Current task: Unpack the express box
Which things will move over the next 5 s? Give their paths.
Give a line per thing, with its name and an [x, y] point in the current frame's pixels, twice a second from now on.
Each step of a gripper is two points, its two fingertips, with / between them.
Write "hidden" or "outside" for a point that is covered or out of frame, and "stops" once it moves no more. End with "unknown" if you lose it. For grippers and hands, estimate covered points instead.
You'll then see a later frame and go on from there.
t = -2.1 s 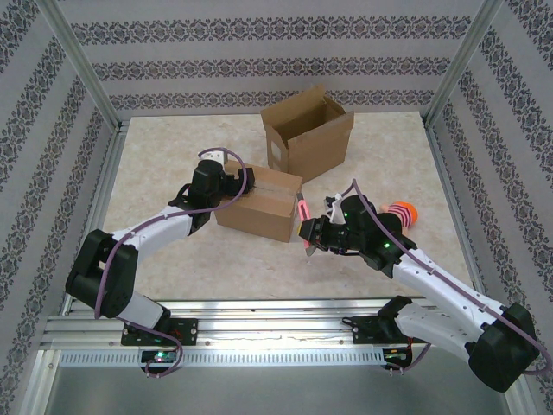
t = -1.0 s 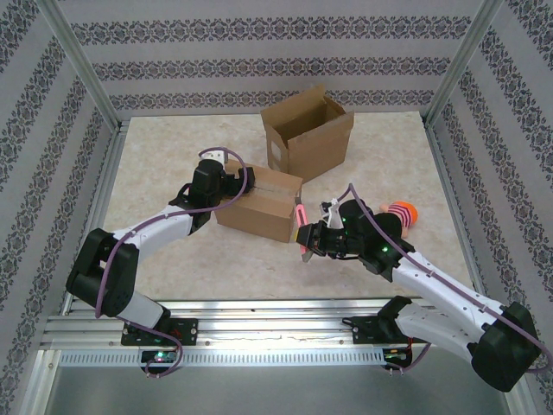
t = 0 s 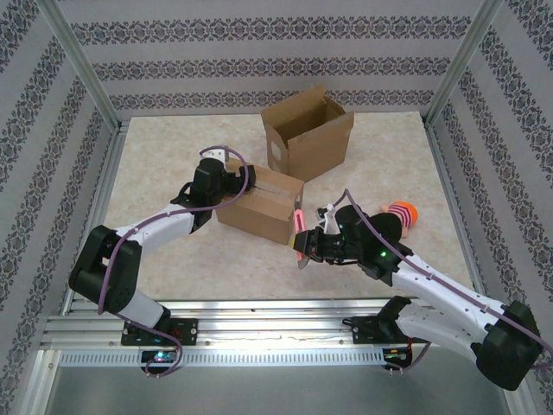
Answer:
taped cardboard box: [260, 201] [261, 202] [261, 203] [261, 206] [263, 222] [257, 232] [257, 233] [255, 235] [253, 237] stops
pink utility knife: [300, 236] [298, 241] [300, 244] [318, 242] [327, 246] [319, 261] [304, 250] [298, 227] [291, 205] [284, 182] [334, 189]
robot's left gripper: [221, 175]/[249, 174] [221, 175]/[250, 173] [222, 174]/[250, 173] [222, 175]/[250, 174] [221, 206]/[246, 196] [205, 180]/[235, 173] [209, 186]/[239, 182] [199, 201]/[228, 194] [192, 239]/[221, 230] [191, 249]/[217, 237] [185, 243]/[213, 230]
robot's right gripper: [289, 246]/[292, 248] [289, 246]/[291, 248] [286, 255]/[289, 256] [310, 252]/[312, 254] [319, 253]/[323, 254] [310, 272]/[314, 273] [296, 258]/[300, 259] [305, 227]/[309, 228] [284, 207]/[288, 209] [273, 195]/[277, 197] [321, 200]/[325, 202]

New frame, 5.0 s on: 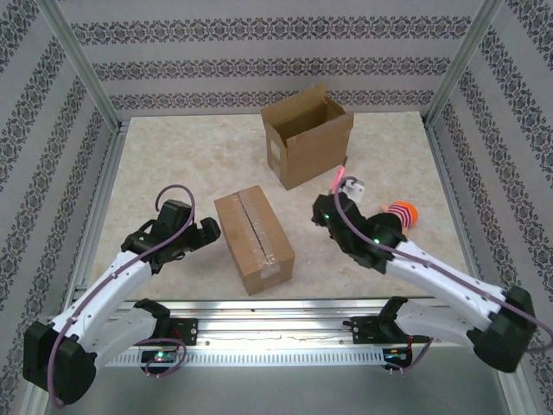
taped cardboard box: [255, 239] [255, 239] [253, 239] [253, 234] [253, 229] [252, 223] [247, 216] [244, 216] [243, 214] [240, 211] [239, 210]
pink utility knife: [334, 189] [321, 242] [300, 251] [300, 247] [300, 243] [299, 236] [298, 220] [296, 219] [295, 213] [295, 200] [297, 198]
robot's left gripper: [186, 243]/[213, 231] [179, 211]/[209, 201] [189, 206]/[218, 195] [189, 204]/[218, 193] [190, 198]/[219, 187] [188, 199]/[217, 188] [193, 197]/[222, 190] [199, 170]/[229, 171] [205, 172]/[234, 175] [205, 176]/[233, 178] [202, 180]/[231, 179]
robot's right gripper: [320, 199]/[324, 201] [310, 260]/[315, 260] [292, 261]/[296, 262] [295, 271]/[299, 272] [281, 277]/[285, 277] [295, 243]/[298, 244] [288, 229]/[291, 230] [287, 230]/[290, 231] [287, 222]/[290, 223] [287, 208]/[290, 210] [288, 206]/[292, 207]

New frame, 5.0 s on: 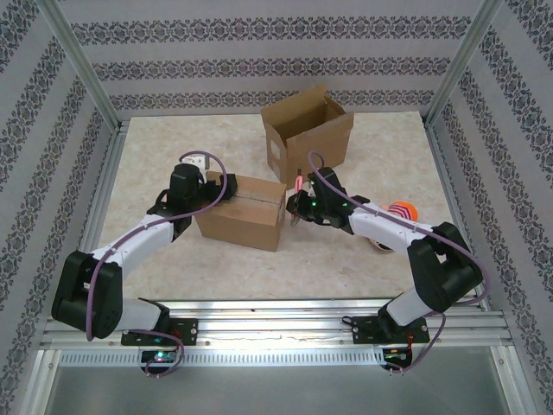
pink utility knife: [297, 198] [297, 206] [296, 215] [295, 222] [295, 223] stops
robot's right gripper: [289, 206]/[292, 207] [300, 202]/[303, 203] [291, 223]/[294, 224] [287, 231]/[289, 232] [288, 233]/[290, 234] [287, 233]/[290, 234] [288, 232]/[290, 234] [287, 230]/[289, 231] [287, 230]/[289, 231] [285, 229]/[288, 230] [282, 232]/[285, 233]

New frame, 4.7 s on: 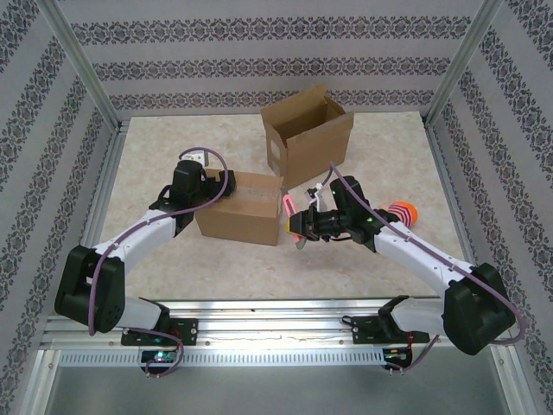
pink utility knife: [292, 219] [290, 221] [290, 224] [289, 228] [289, 233] [288, 238] [287, 243] [289, 242] [294, 232] [299, 222] [306, 222]
robot's right gripper: [284, 229]/[287, 231] [282, 233]/[284, 234] [282, 235]/[284, 237] [280, 238]/[282, 239] [280, 245]/[282, 246] [279, 248]/[281, 249] [276, 257]/[278, 258] [283, 257]/[285, 258] [288, 239]/[290, 241] [286, 233]/[288, 235] [297, 233]/[300, 235]

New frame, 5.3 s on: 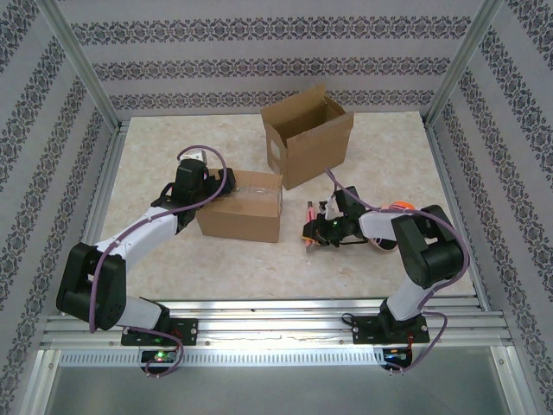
taped cardboard box: [239, 206] [239, 206] [239, 210] [239, 210] [239, 225] [241, 234] [242, 234] [244, 234] [244, 234] stops
robot's left gripper: [199, 185]/[227, 179] [199, 182]/[228, 177] [198, 177]/[228, 175] [203, 158]/[234, 158] [189, 185]/[219, 187] [175, 217]/[206, 215] [164, 216]/[197, 211] [178, 215]/[209, 208] [195, 215]/[222, 207] [200, 214]/[226, 206] [200, 215]/[226, 207]
robot's right gripper: [302, 236]/[304, 238] [298, 232]/[306, 238] [304, 229]/[317, 236] [280, 242]/[300, 245] [279, 221]/[299, 225] [270, 199]/[289, 204] [279, 193]/[300, 197] [254, 195]/[281, 189] [244, 201]/[271, 194] [240, 203]/[267, 195] [245, 203]/[267, 195]

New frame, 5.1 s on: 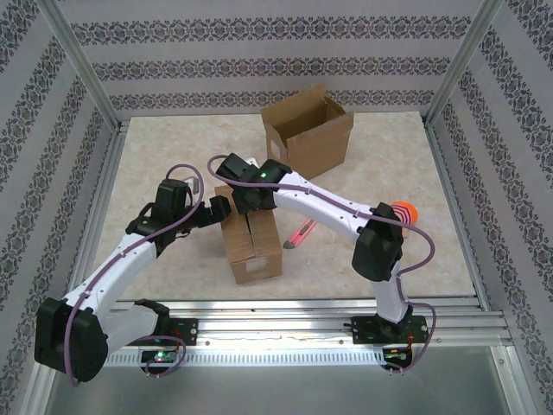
taped cardboard box: [248, 232] [253, 227] [257, 224] [261, 221] [265, 217] [267, 216] [255, 214] [246, 209] [245, 215] stops
robot's left gripper: [201, 215]/[226, 207] [205, 211]/[230, 203] [205, 210]/[230, 203] [208, 211]/[232, 203] [214, 206]/[237, 197] [221, 197]/[243, 188] [222, 192]/[243, 183] [217, 195]/[238, 185] [213, 208]/[233, 198] [201, 197]/[225, 186] [200, 203]/[219, 193]
robot's right gripper: [247, 201]/[267, 194] [250, 195]/[269, 186] [251, 193]/[273, 181] [255, 189]/[269, 182] [261, 185]/[273, 178] [263, 189]/[278, 180] [287, 191]/[311, 194] [263, 186]/[282, 193] [265, 189]/[288, 194] [260, 188]/[287, 186] [239, 187]/[265, 177]

